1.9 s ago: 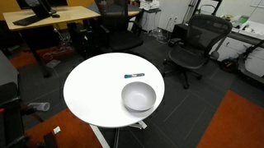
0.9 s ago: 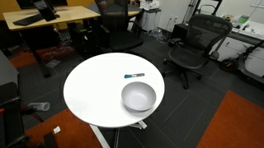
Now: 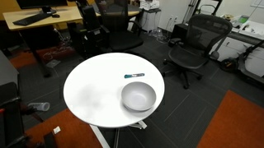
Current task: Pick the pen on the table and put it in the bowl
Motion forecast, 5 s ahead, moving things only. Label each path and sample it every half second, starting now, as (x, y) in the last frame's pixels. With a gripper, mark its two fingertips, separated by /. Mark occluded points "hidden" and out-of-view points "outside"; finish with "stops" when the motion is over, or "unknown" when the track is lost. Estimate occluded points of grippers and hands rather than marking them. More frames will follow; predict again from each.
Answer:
teal marker pen: (134, 76) (134, 76) (134, 76) (134, 76) (134, 76) (134, 76) (134, 76) (134, 76) (134, 76) (135, 76) (137, 71)
gripper: (100, 39)/(93, 30) (108, 49)/(102, 40) (115, 59)/(110, 50) (125, 64)/(119, 55) (132, 68)/(126, 59) (136, 73)/(131, 65) (139, 77)/(134, 68) (139, 79)/(133, 70) (138, 80)/(134, 74) (137, 77)/(136, 76) (139, 73)/(138, 71)

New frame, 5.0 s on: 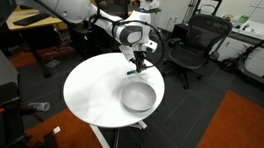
teal marker pen: (137, 71) (139, 63) (140, 58) (139, 61) (138, 70) (139, 80) (141, 86) (140, 93) (137, 98) stops
gripper: (139, 73)/(138, 71) (143, 63)/(142, 61) (143, 58)/(142, 57) (142, 61)/(141, 59) (141, 74)/(140, 71) (142, 83)/(142, 80) (143, 90)/(143, 86) (144, 93)/(145, 87) (146, 93)/(147, 79) (141, 81)/(142, 66) (121, 70)/(121, 56)

